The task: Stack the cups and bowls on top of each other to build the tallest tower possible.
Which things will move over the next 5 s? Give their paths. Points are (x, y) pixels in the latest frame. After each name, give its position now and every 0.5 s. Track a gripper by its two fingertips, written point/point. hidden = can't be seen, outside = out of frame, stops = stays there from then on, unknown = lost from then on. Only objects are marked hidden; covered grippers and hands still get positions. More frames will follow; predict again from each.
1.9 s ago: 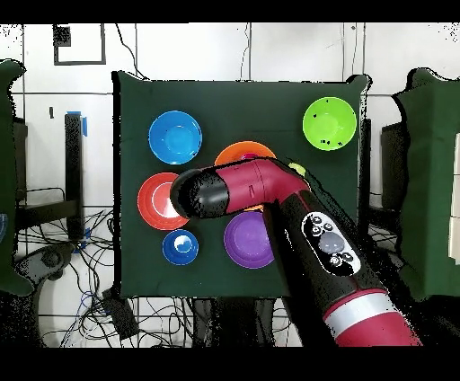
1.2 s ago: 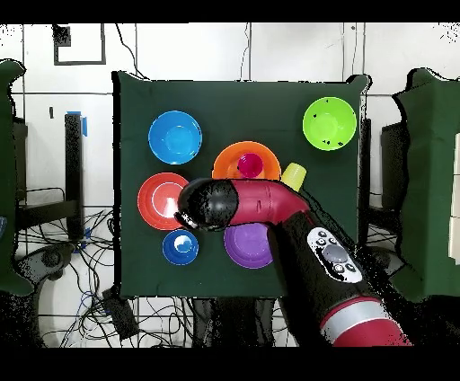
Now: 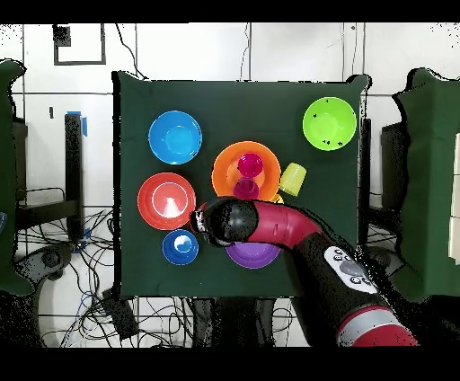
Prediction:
blue denim cloth: (2, 223) (4, 220) (5, 218) (5, 214) (5, 215) (5, 224) (5, 232) (5, 236) stops
gripper: (199, 219)/(212, 216) (203, 221)/(216, 219) (187, 227)/(200, 224) (173, 235)/(186, 231) (171, 235)/(184, 231) (169, 233)/(182, 229) (167, 208)/(182, 207) (175, 222)/(189, 213) (174, 226)/(182, 212) (156, 217)/(156, 201) (145, 207)/(133, 195)

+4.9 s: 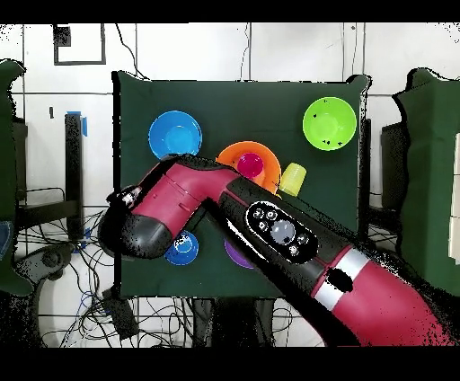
blue denim cloth: (5, 239) (5, 239) (5, 239) (5, 239) (5, 239) (5, 239) (5, 238) (6, 235) (7, 234) (7, 232) (7, 228)
gripper: (146, 208)/(136, 196) (145, 209)/(131, 201) (150, 212)/(136, 204) (168, 205)/(155, 197) (183, 196)/(169, 189) (188, 195)/(174, 189) (196, 194)/(182, 190) (197, 195)/(183, 192) (204, 195)/(191, 189) (217, 196)/(206, 187) (217, 190)/(208, 180)

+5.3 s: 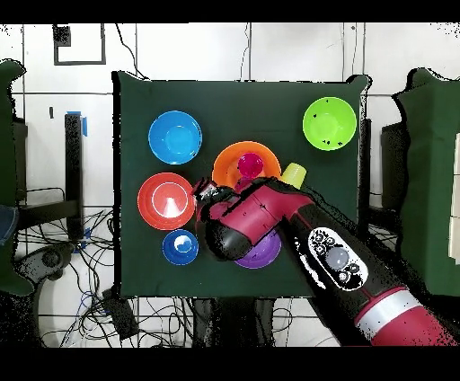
blue denim cloth: (8, 225) (9, 219) (10, 210) (11, 204) (12, 200) (13, 199) (13, 197) (14, 196) (14, 196) (14, 193) (16, 187)
gripper: (214, 191)/(204, 182) (204, 197)/(194, 188) (183, 204)/(172, 196) (173, 211)/(162, 204) (190, 207)/(179, 199) (201, 204)/(191, 195) (194, 209)/(183, 202) (192, 205)/(182, 197) (202, 201)/(193, 192) (191, 203)/(182, 195) (180, 207)/(170, 199)

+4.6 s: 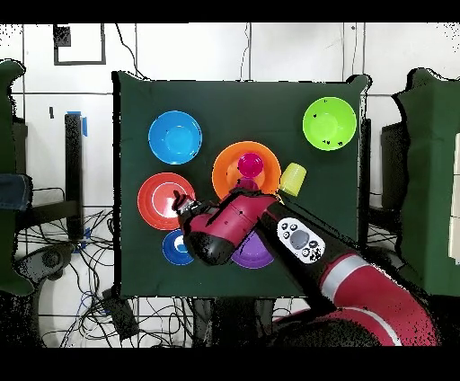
blue denim cloth: (14, 192) (16, 185) (18, 189) (19, 191) (19, 191) (20, 190) (21, 189) (22, 189) (24, 191) (25, 193) (27, 194)
gripper: (187, 204)/(177, 197) (179, 207)/(169, 200) (181, 207)/(171, 199) (191, 207)/(182, 199) (191, 213)/(181, 205) (181, 221)/(171, 213) (187, 221)/(176, 214) (196, 222)/(186, 214) (193, 224)/(183, 216) (191, 224)/(181, 217) (198, 226)/(188, 219)

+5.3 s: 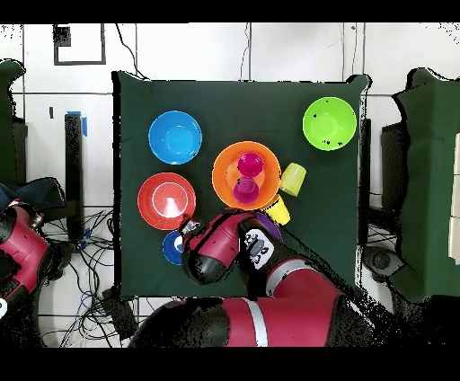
red bowl: (167, 201) (167, 201) (167, 201) (167, 201) (167, 201) (168, 201) (167, 200) (168, 194) (182, 188) (192, 185) (194, 188)
pink cup: (250, 165) (250, 165) (250, 165) (250, 165) (250, 165) (250, 165) (250, 165) (250, 165) (252, 165) (261, 164) (261, 165)
translucent purple cup: (246, 190) (246, 190) (246, 190) (246, 190) (246, 190) (246, 190) (246, 190) (246, 190) (247, 190) (259, 189) (261, 191)
blue denim cloth: (29, 196) (27, 196) (14, 197) (20, 197) stops
gripper: (197, 226)/(188, 219) (192, 226)/(183, 219) (193, 226)/(184, 219) (194, 225)/(185, 218) (194, 225)/(185, 217) (188, 216)/(187, 216) (185, 216)/(185, 215) (184, 213)/(184, 213) (195, 208)/(195, 208) (208, 208)/(208, 208) (202, 213)/(202, 213)

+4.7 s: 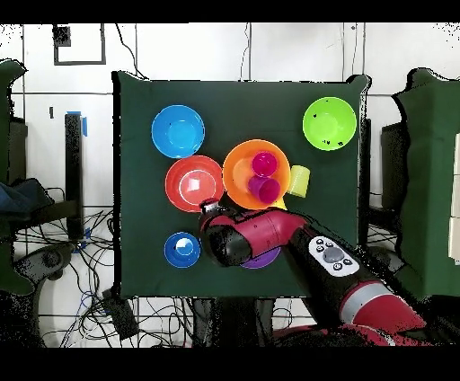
red bowl: (194, 184) (193, 190) (187, 196) (171, 203) (161, 211) (175, 200) (191, 187) (205, 183) (212, 182) (221, 183) (224, 183)
gripper: (206, 208)/(206, 208) (200, 216)/(200, 216) (193, 221)/(193, 221) (179, 229)/(179, 229) (165, 240)/(165, 240) (173, 229)/(173, 229) (181, 215)/(181, 215) (191, 210)/(191, 210) (199, 208)/(199, 208) (208, 209)/(208, 209) (212, 209)/(212, 209)

